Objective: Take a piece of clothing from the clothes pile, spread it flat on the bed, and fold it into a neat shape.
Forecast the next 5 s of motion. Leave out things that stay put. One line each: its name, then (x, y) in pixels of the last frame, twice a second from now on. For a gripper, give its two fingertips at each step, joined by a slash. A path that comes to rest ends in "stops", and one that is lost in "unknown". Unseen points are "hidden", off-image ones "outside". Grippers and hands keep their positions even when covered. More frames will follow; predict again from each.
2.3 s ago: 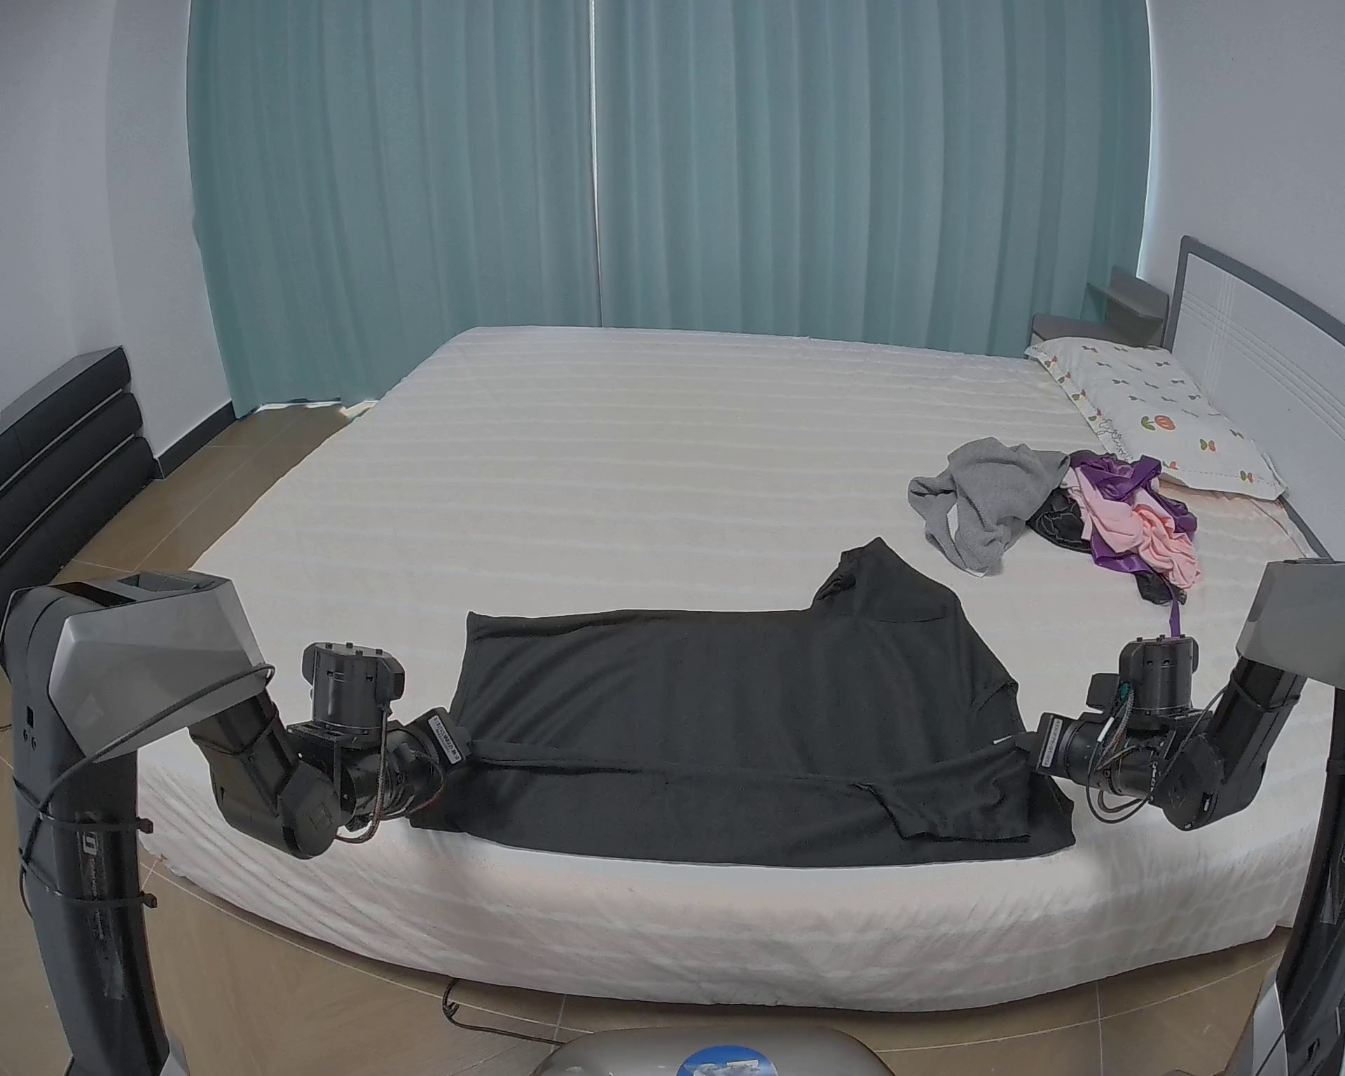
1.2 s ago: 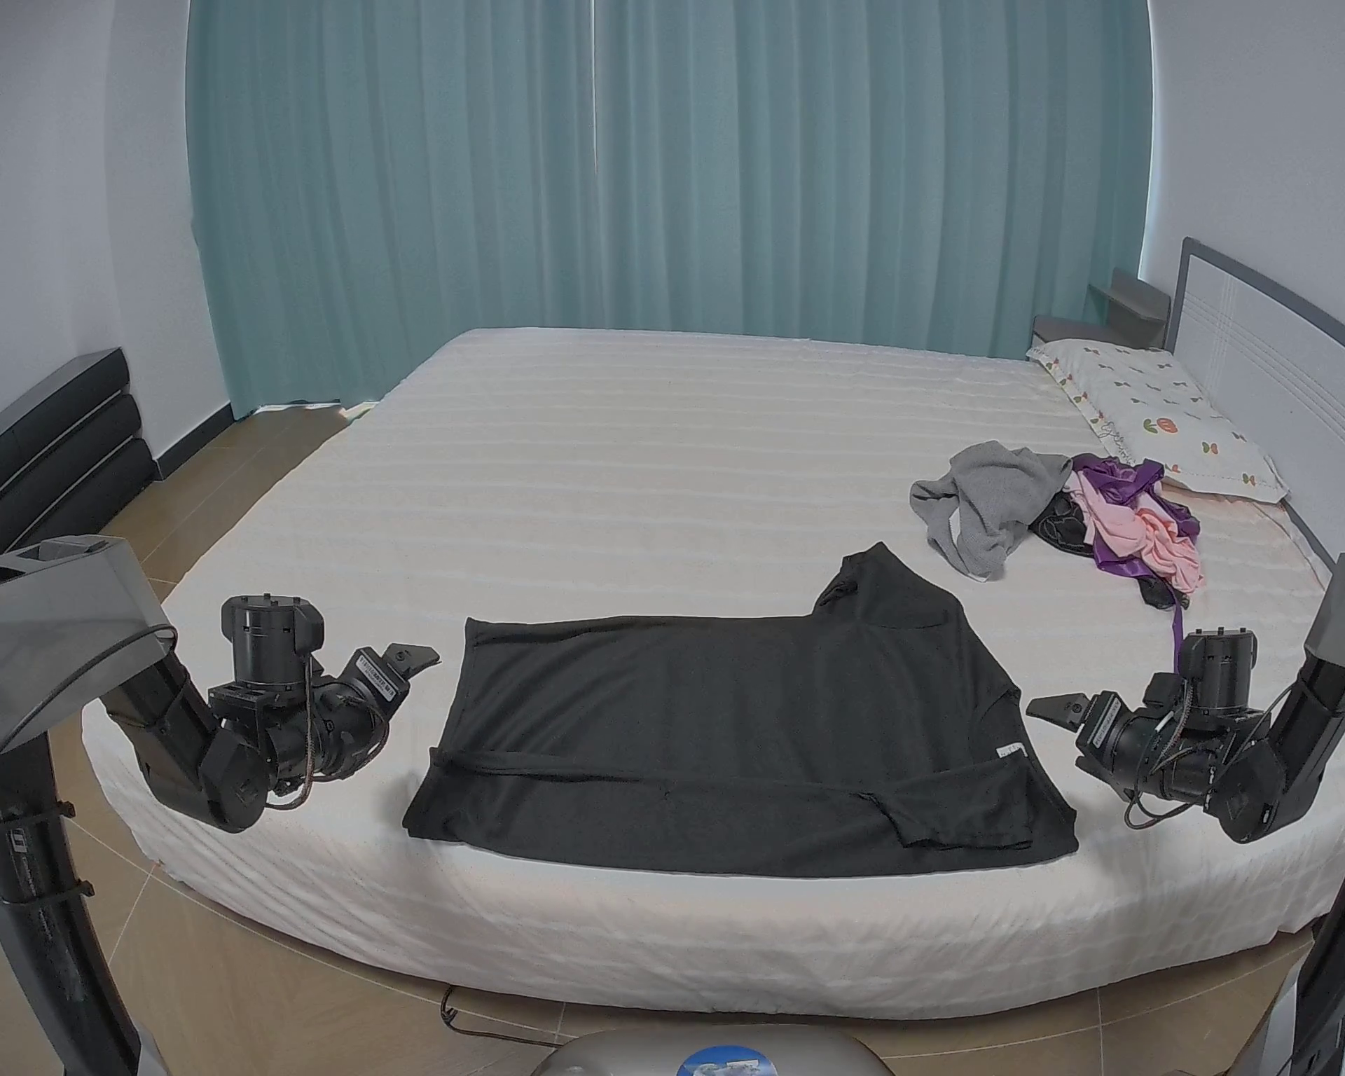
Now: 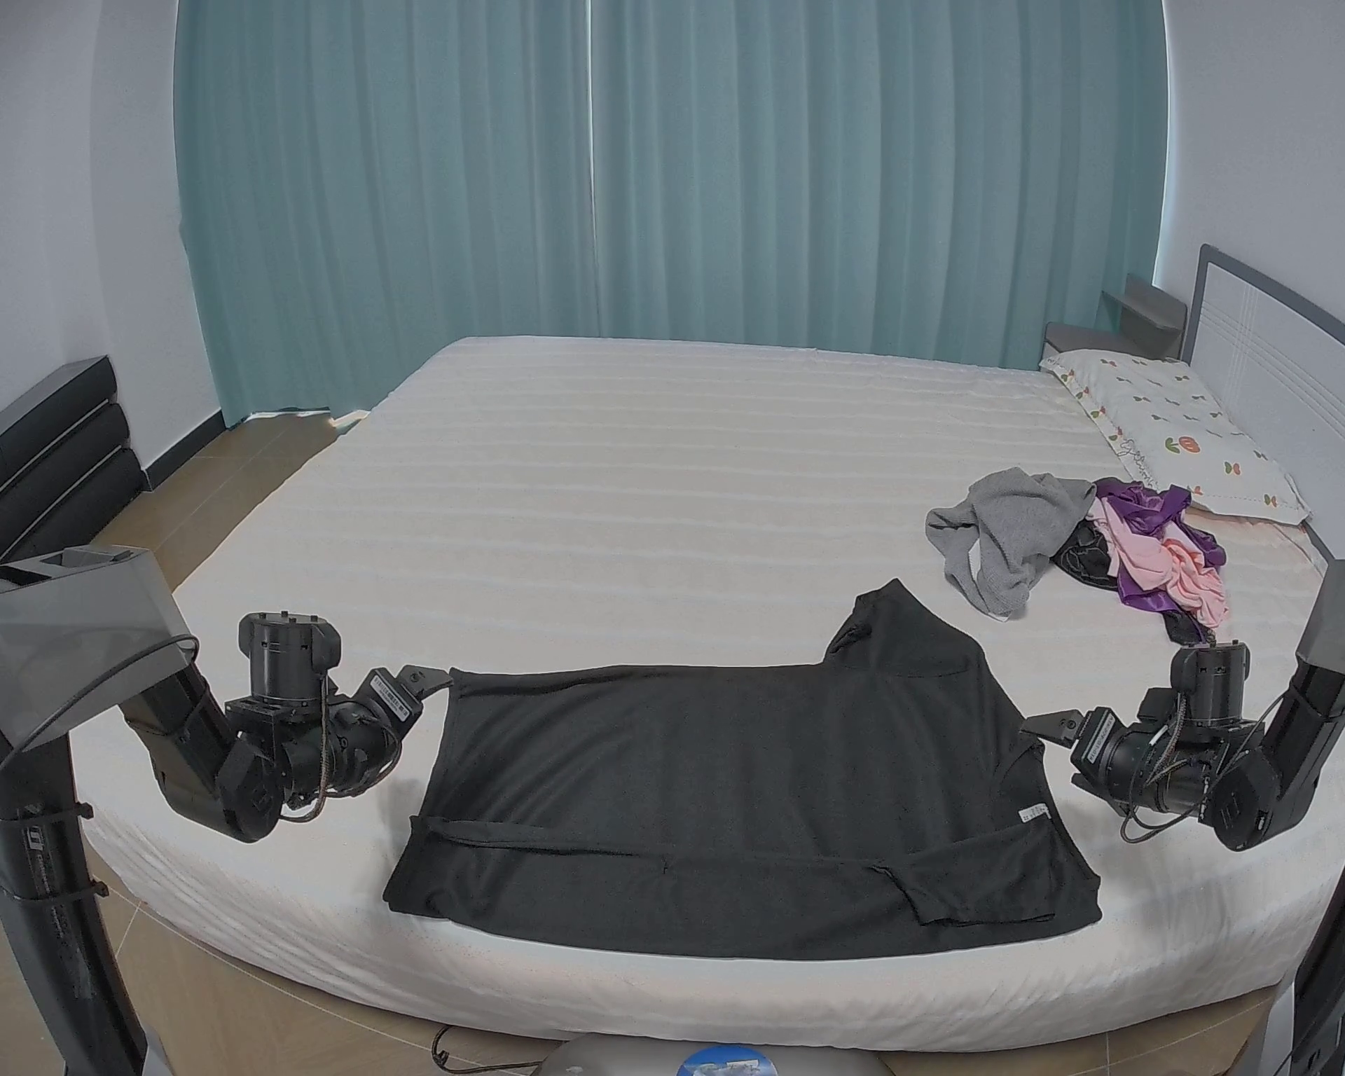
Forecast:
black T-shirt: (759, 796) (759, 798) (759, 805) (761, 830) stops
robot's left gripper: (395, 750)/(447, 682) (402, 761)/(456, 695) (401, 758)/(454, 691) (422, 733)/(477, 668) (424, 693)/(485, 641) (436, 713)/(493, 666) (444, 683)/(448, 680) stops
robot's right gripper: (1027, 728)/(1075, 779) (1024, 735)/(1073, 785) (1024, 735)/(1073, 785) (1024, 730)/(1073, 781) (1022, 731)/(1071, 781) (1016, 738)/(1066, 788) (1012, 744)/(1063, 792) (996, 729)/(1052, 775) (951, 645)/(1010, 688) (930, 641)/(990, 677) (929, 648)/(978, 676)

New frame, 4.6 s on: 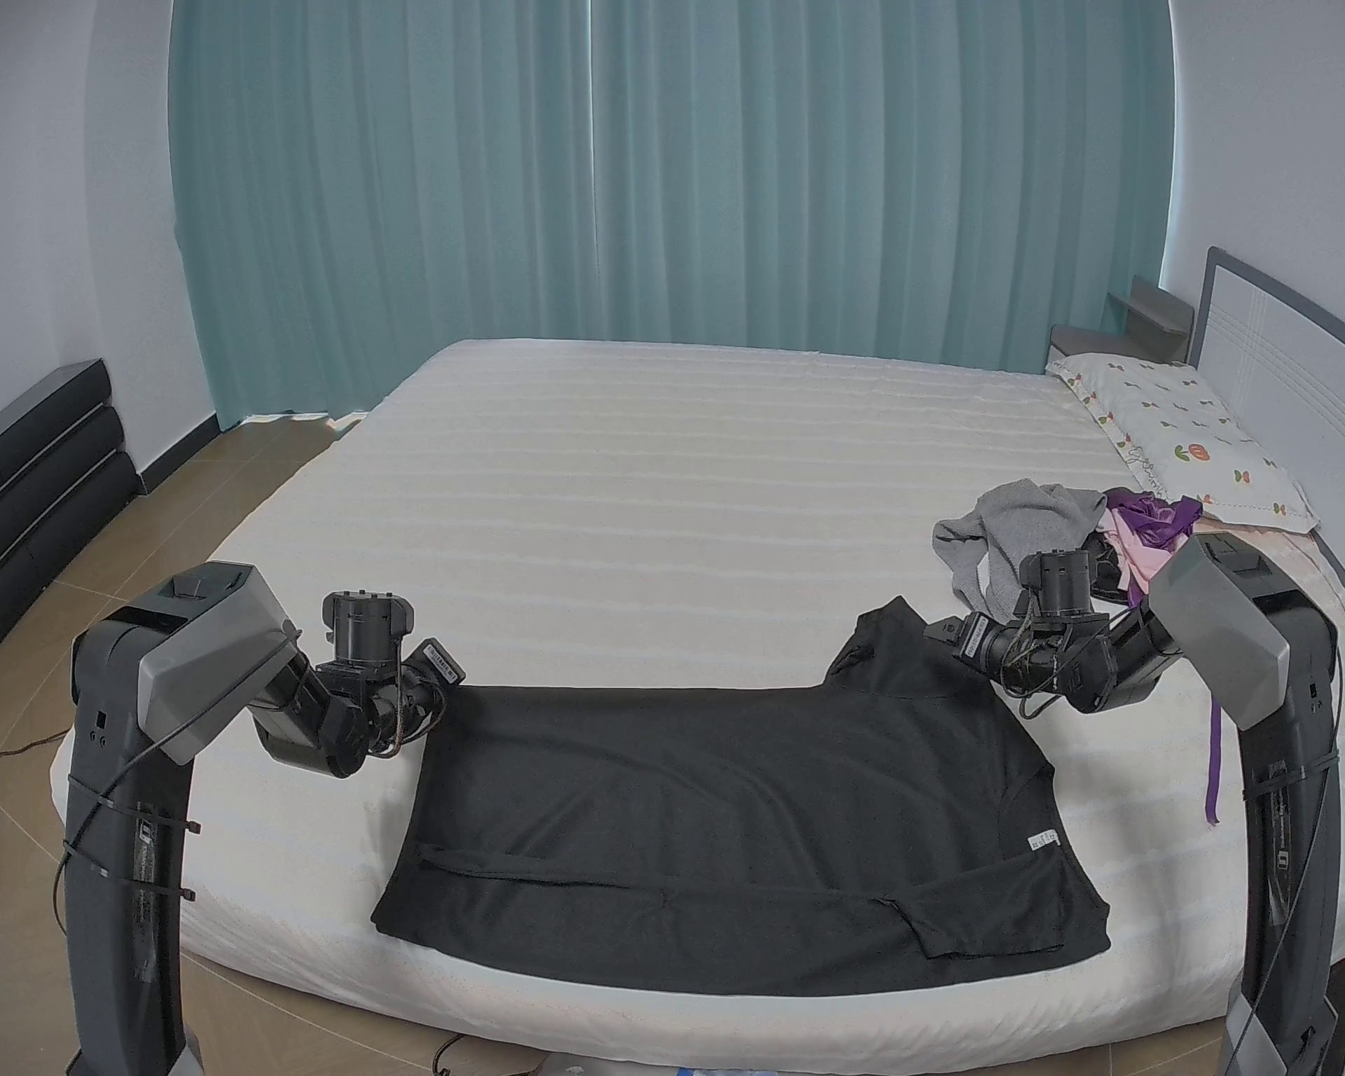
black T-shirt: (757, 824) (757, 824) (757, 820) (754, 811) (754, 813) (753, 817) (748, 826) (747, 848) (748, 863) stops
robot's left gripper: (439, 681)/(443, 678) (440, 682)/(443, 678) (438, 678)/(441, 675) (426, 668)/(429, 665) (430, 669)/(433, 666) (422, 676)/(425, 673) (406, 684)/(409, 680) (397, 718)/(401, 715) (409, 782)/(413, 779) (380, 815)/(448, 768) (389, 767)/(456, 715)
robot's right gripper: (931, 634)/(990, 670) (939, 656)/(967, 673) (977, 645)/(980, 647) (989, 629)/(992, 631) (990, 638)/(993, 640) (1005, 648)/(1008, 650) (1025, 655)/(1028, 657) (1044, 705)/(1047, 707) (1046, 788)/(1049, 789) (1019, 788)/(1073, 811) (1034, 733)/(1087, 772)

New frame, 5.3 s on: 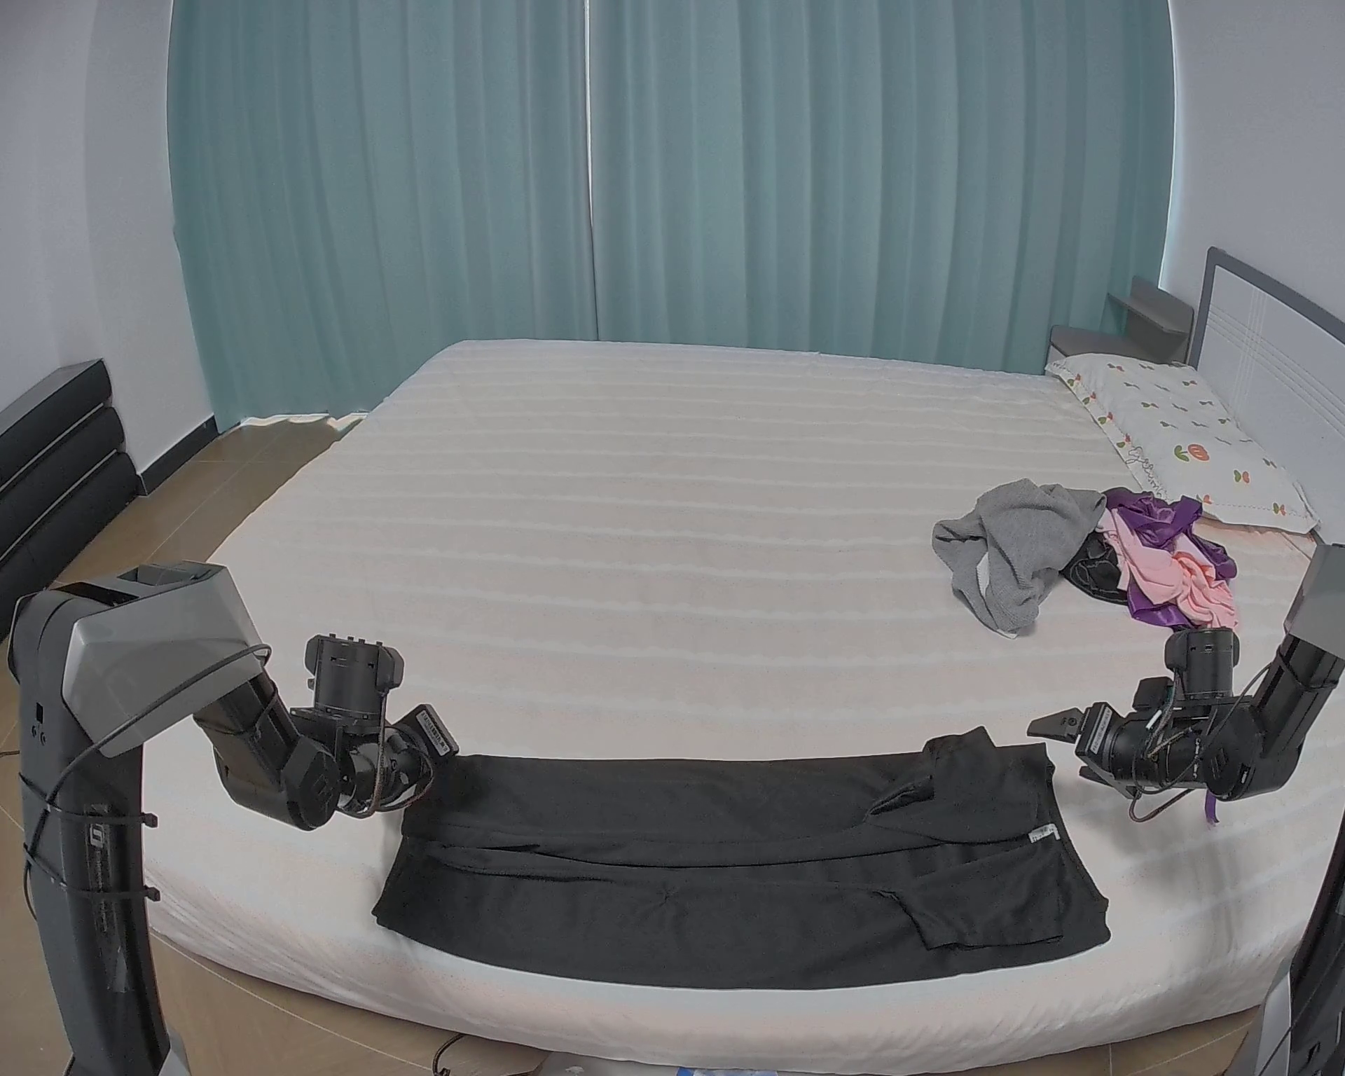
robot's left gripper: (423, 759)/(444, 744) (410, 732)/(414, 729) (411, 737)/(414, 733) (413, 736)/(416, 733) (388, 759)/(443, 706) (369, 799)/(427, 738) stops
robot's right gripper: (1032, 731)/(1083, 771) (1016, 736)/(1066, 777) (1009, 735)/(1052, 773) (1042, 746)/(1046, 750) (1024, 727)/(1067, 765) (1029, 716)/(1080, 762) (999, 738)/(1052, 773) (981, 768)/(1031, 795) (1018, 802)/(1021, 804) (1010, 812)/(1036, 824) (980, 742)/(1039, 773)

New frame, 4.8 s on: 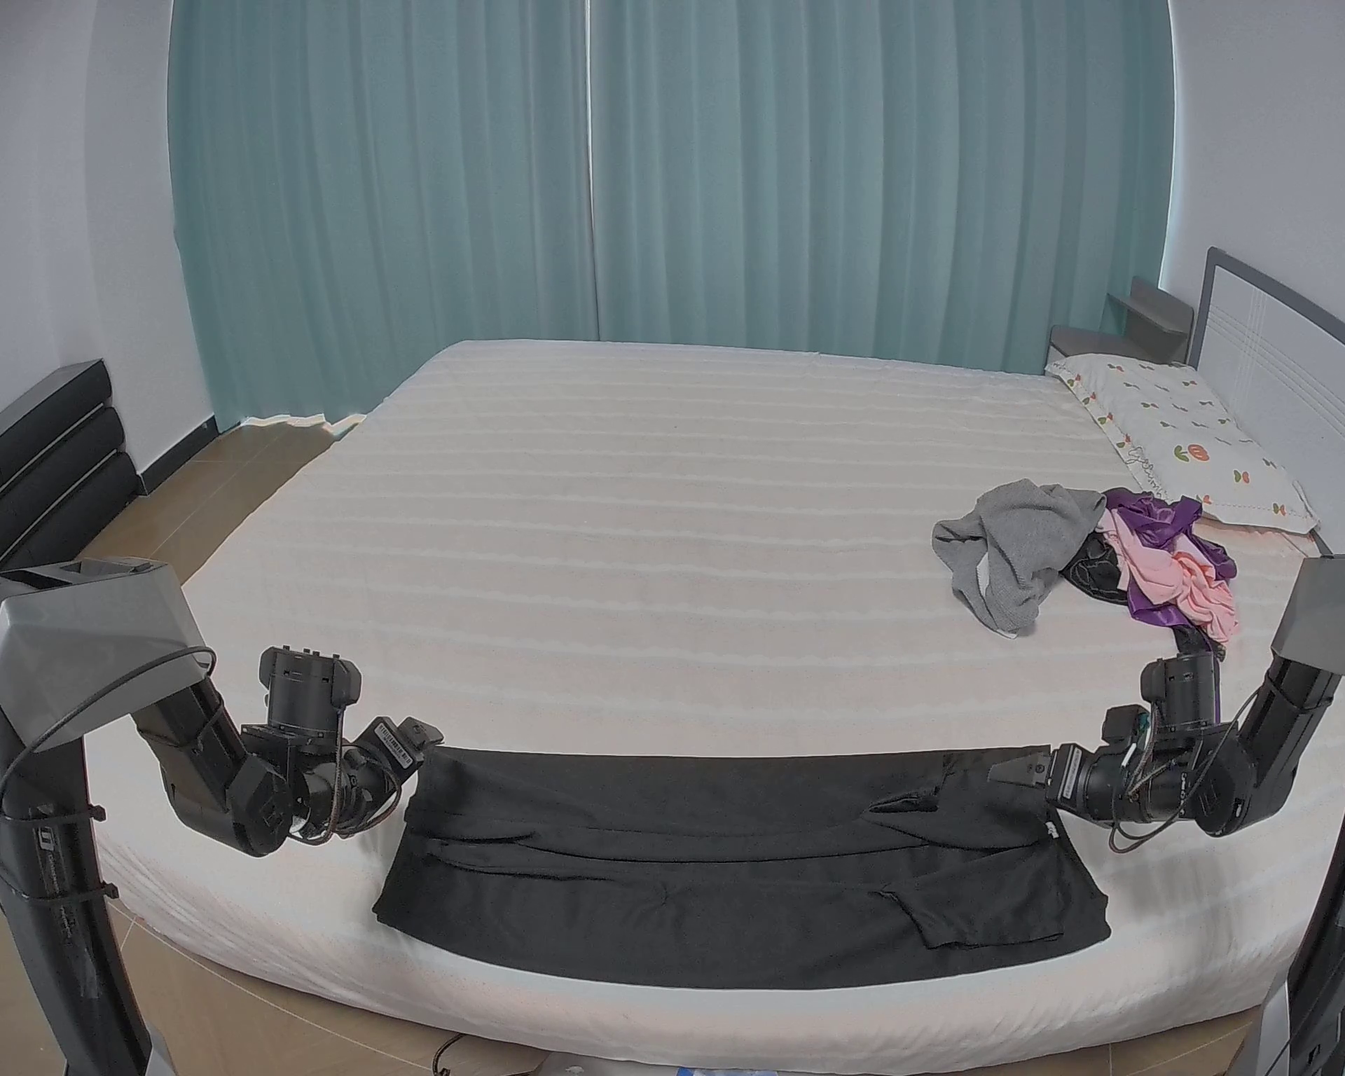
robot's left gripper: (377, 801)/(437, 740) (377, 801)/(437, 739) (377, 802)/(438, 741) (378, 801)/(438, 740) (377, 800)/(438, 738) (383, 805)/(444, 744) (384, 808)/(444, 746) (383, 808)/(443, 746) (377, 823)/(439, 761) (392, 841)/(461, 786) (424, 800)/(428, 797)
robot's right gripper: (992, 776)/(1050, 803) (927, 749)/(991, 779) (870, 785)/(942, 816) (848, 726)/(914, 772) (873, 710)/(938, 755) (967, 738)/(1030, 765) (967, 771)/(1024, 793) (1010, 783)/(1014, 784) (993, 757)/(1050, 794) (1009, 770)/(1068, 819) (1005, 775)/(1065, 822)

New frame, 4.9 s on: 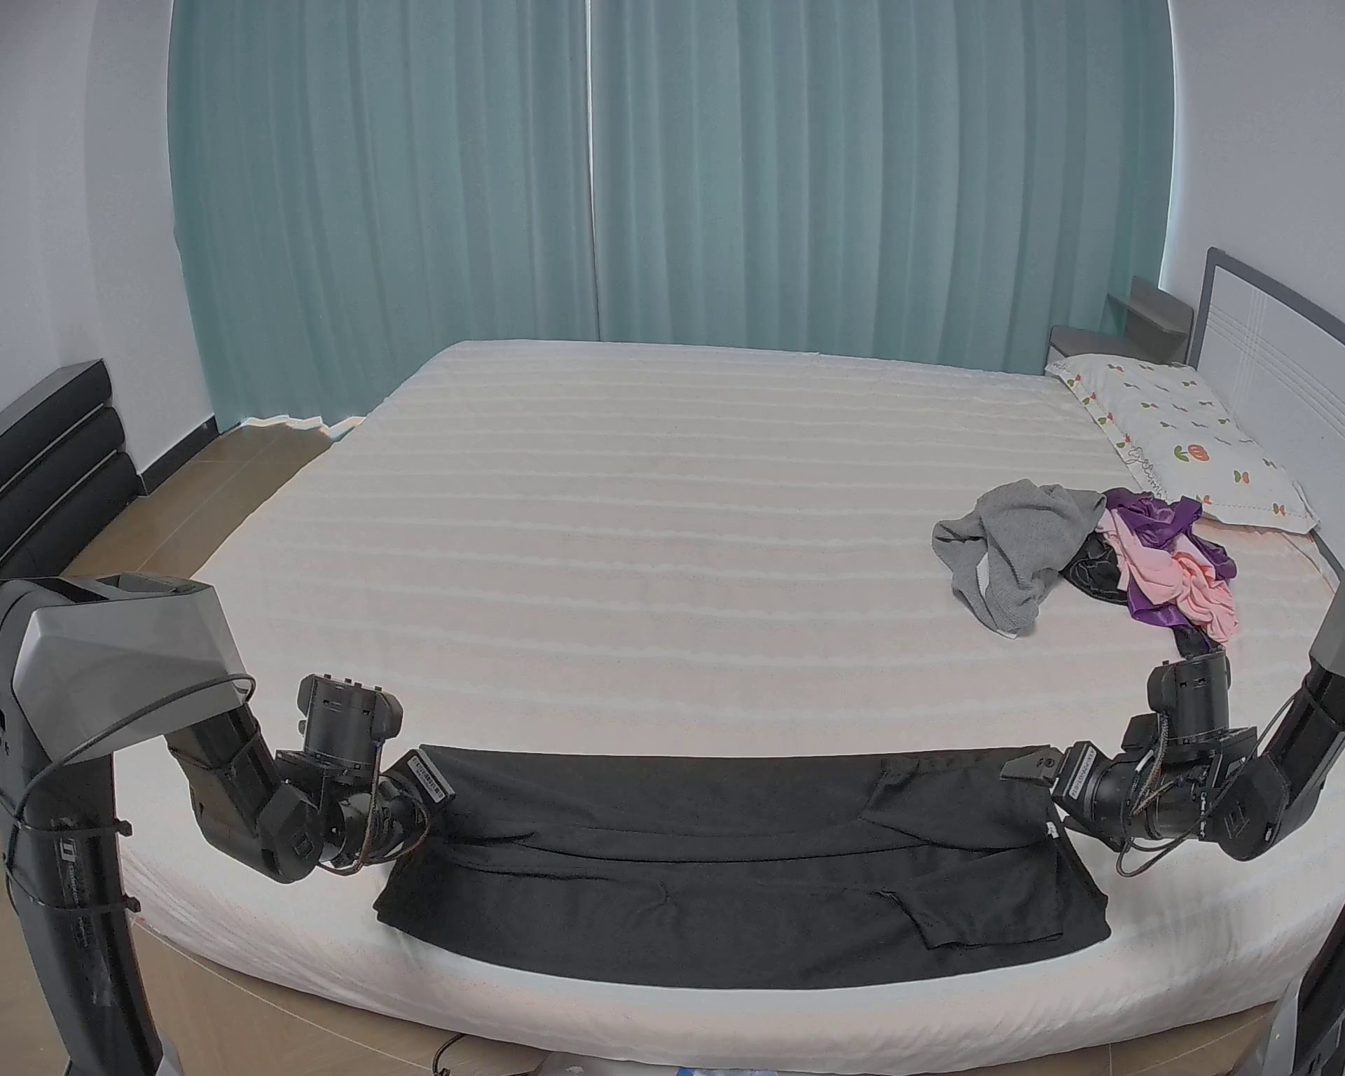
black T-shirt: (744, 864) (744, 864) (744, 864) (744, 864) (744, 862) (741, 839) (740, 823) (740, 821) (740, 820) (744, 813) (742, 826)
robot's left gripper: (422, 809)/(439, 795) (414, 782)/(418, 779) (413, 765)/(417, 761) (413, 765)/(416, 761) (412, 766)/(416, 763) (412, 699)/(416, 695) (402, 695)/(405, 692) (405, 725)/(409, 722) (407, 657)/(411, 654) (407, 660)/(410, 656) (404, 676)/(408, 672)
robot's right gripper: (1006, 774)/(1066, 821) (1002, 785)/(1066, 830) (1008, 794)/(1072, 838) (987, 792)/(1048, 829) (1025, 794)/(1029, 796) (1030, 700)/(1034, 703) (1031, 701)/(1034, 703) (1040, 725)/(1043, 728) (1024, 650)/(1027, 653) (1035, 637)/(1038, 640) (1035, 665)/(1038, 668)

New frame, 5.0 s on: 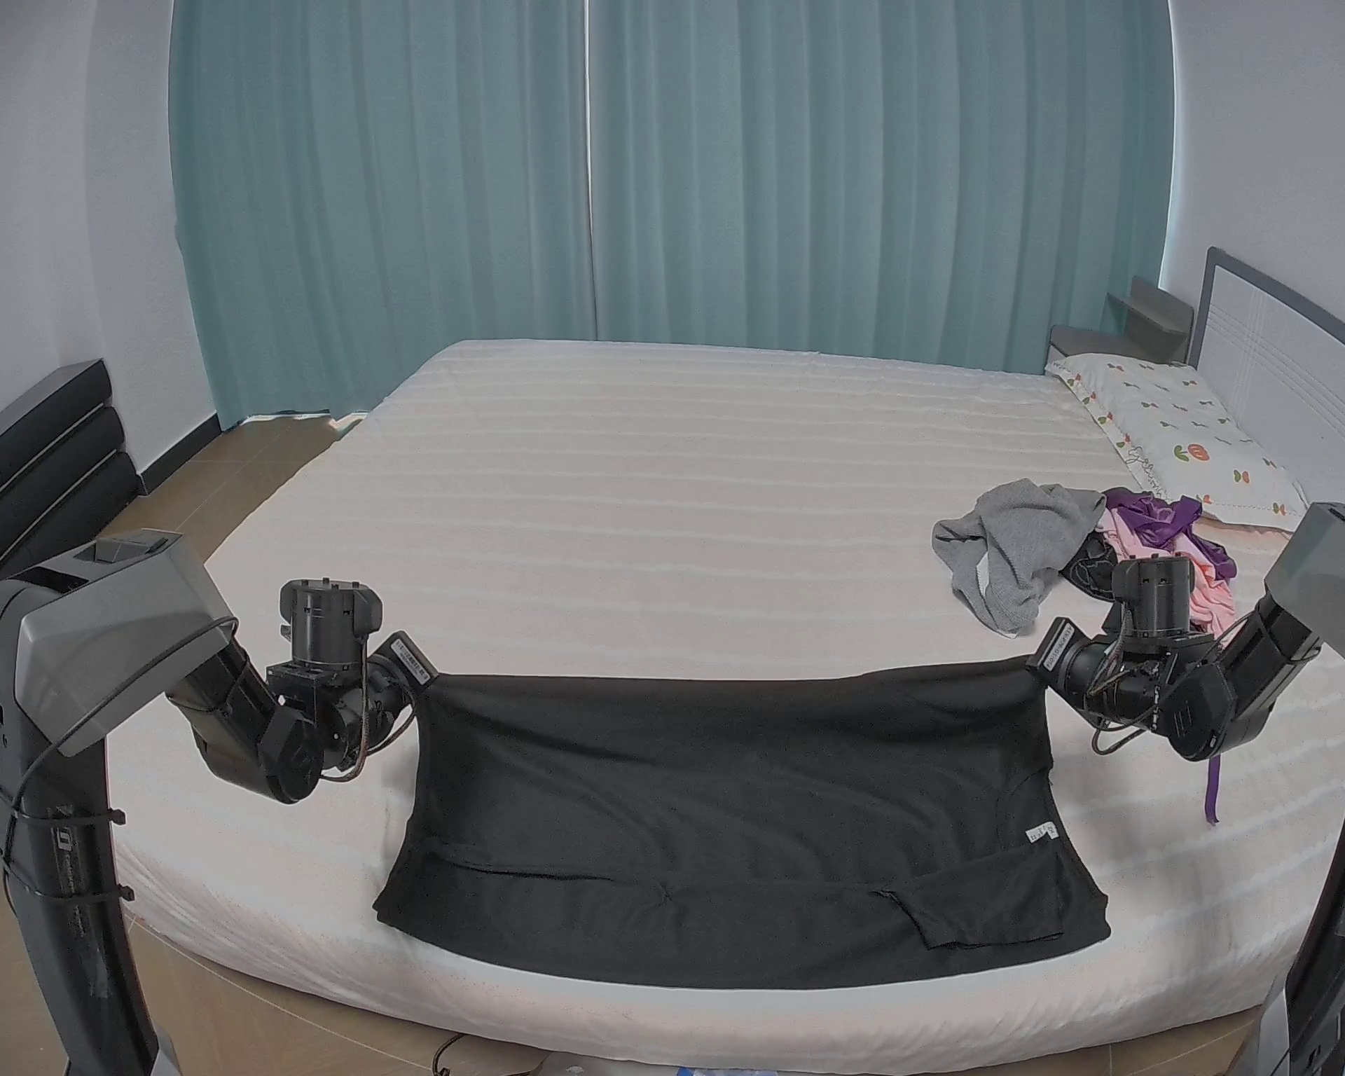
black T-shirt: (742, 826) (743, 851) (744, 864) stops
robot's left gripper: (404, 676)/(408, 672) (398, 746)/(402, 743) (409, 811)/(413, 809) (379, 837)/(452, 790) (403, 774)/(467, 719) (425, 753)/(431, 747) (423, 749)/(426, 746) (414, 761)/(436, 740) (389, 784)/(443, 723) stops
robot's right gripper: (1035, 665)/(1038, 668) (1045, 746)/(1049, 748) (1040, 813)/(1043, 814) (1008, 794)/(1076, 820) (1020, 742)/(1076, 780) (1004, 728)/(1057, 771) (1032, 756)/(1035, 758) (1033, 745)/(1054, 761) (998, 708)/(1049, 748) (963, 755)/(1021, 780) (997, 760)/(1000, 761)

